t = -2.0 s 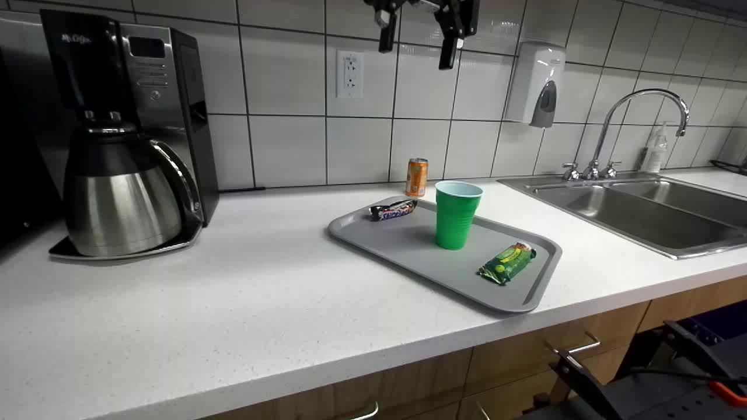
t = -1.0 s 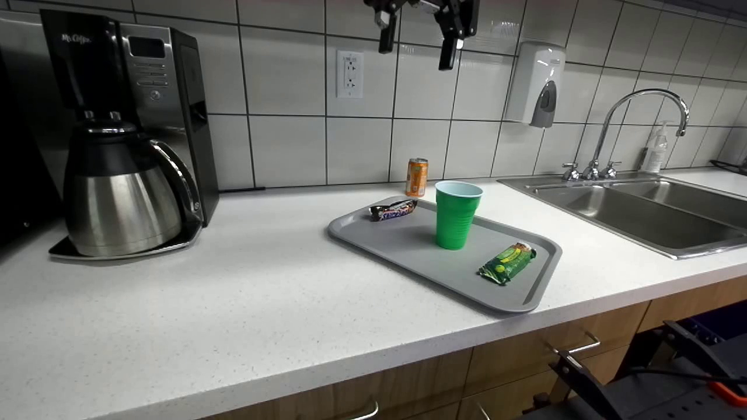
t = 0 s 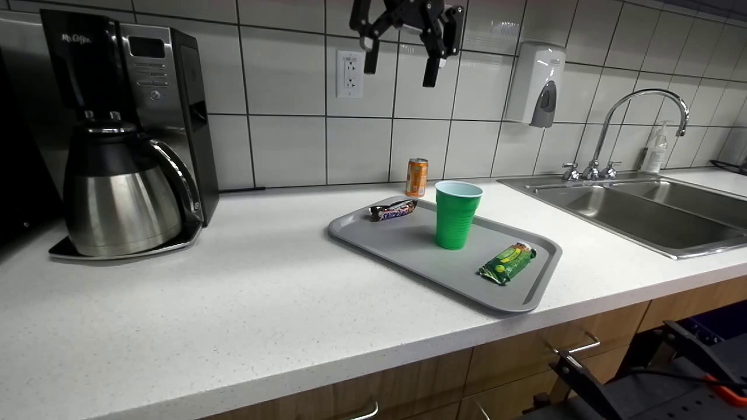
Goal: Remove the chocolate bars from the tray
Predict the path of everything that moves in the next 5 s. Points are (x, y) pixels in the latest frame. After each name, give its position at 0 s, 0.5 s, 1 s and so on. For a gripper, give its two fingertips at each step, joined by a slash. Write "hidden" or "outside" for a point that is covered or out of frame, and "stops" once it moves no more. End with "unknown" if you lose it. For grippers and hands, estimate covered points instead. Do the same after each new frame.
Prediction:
gripper: (426, 86)/(372, 74) (422, 108)/(369, 103) (418, 129)/(366, 128) (410, 144)/(359, 145) (410, 157)/(363, 157) (410, 160)/(367, 160) (401, 166)/(361, 164) (398, 172)/(362, 168) (398, 179)/(365, 172) (401, 190)/(370, 182) (406, 195)/(377, 188)

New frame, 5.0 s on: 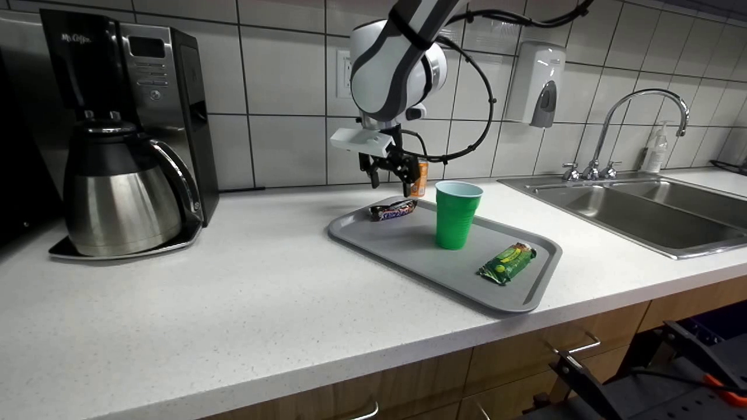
brown Snickers bar: (393, 210) (393, 210) (393, 210) (393, 210) (392, 210) (391, 210) (385, 205) (373, 197) (357, 189) (346, 187) (339, 193)
gripper: (406, 195)/(377, 188) (412, 201)/(382, 194) (414, 209)/(384, 201) (416, 212)/(386, 205) (410, 215)/(393, 210) (405, 214)/(395, 211) (397, 209)/(389, 206) (384, 199)/(377, 197) (369, 190)/(362, 187) (358, 190)/(351, 187) (351, 195)/(344, 192)

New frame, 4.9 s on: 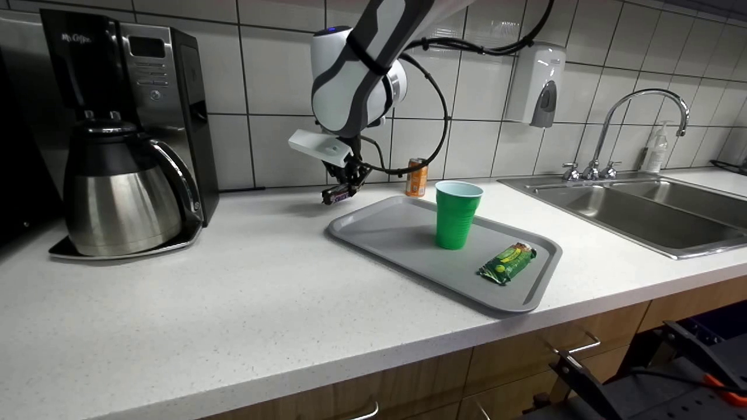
gripper: (352, 195)/(345, 192) (348, 196)/(341, 193) (348, 198)/(335, 193) (353, 194)/(326, 184) (345, 185)/(316, 173) (339, 178)/(308, 167) (336, 177)/(302, 165) (339, 178)/(301, 167) (347, 176)/(306, 164) (349, 175)/(305, 161) (353, 175)/(308, 162)

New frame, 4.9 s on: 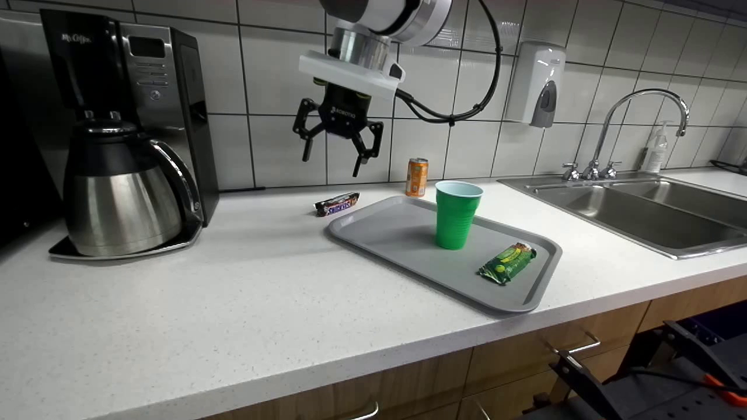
gripper: (353, 175)/(307, 161) (357, 174)/(310, 161) (358, 174)/(312, 161) (357, 169)/(311, 152) (357, 168)/(311, 150) (347, 167)/(299, 153) (333, 167)/(282, 154) (341, 166)/(289, 155) (356, 166)/(303, 155) (376, 169)/(323, 159) (404, 171)/(352, 163)

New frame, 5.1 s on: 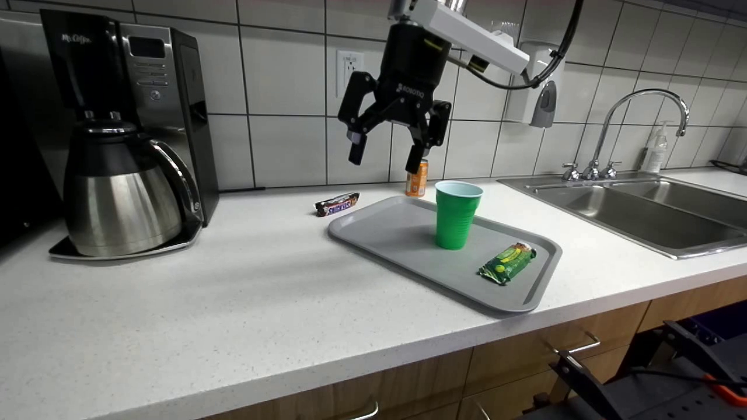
gripper: (407, 172)/(356, 163) (437, 175)/(387, 168) (463, 174)/(412, 169) (490, 179)/(438, 176) (518, 186)/(465, 186) (538, 187)/(484, 189) (548, 190)/(491, 192) (551, 197)/(493, 200) (557, 215)/(499, 217) (565, 232)/(506, 234) (552, 232)/(497, 232)

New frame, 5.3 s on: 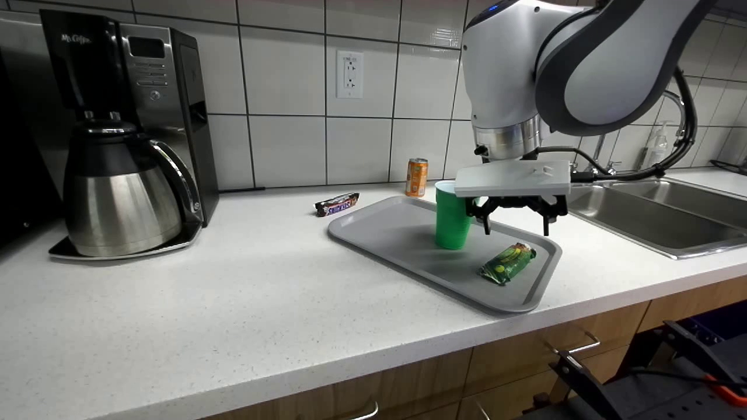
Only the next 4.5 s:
gripper: (543, 232)/(489, 232) (536, 240)/(484, 237) (533, 246)/(482, 241) (534, 249)/(484, 243) (537, 255)/(487, 249) (538, 263)/(488, 255) (531, 269)/(481, 258) (520, 270)/(481, 260) (507, 269)/(486, 263) (508, 267)/(487, 261)

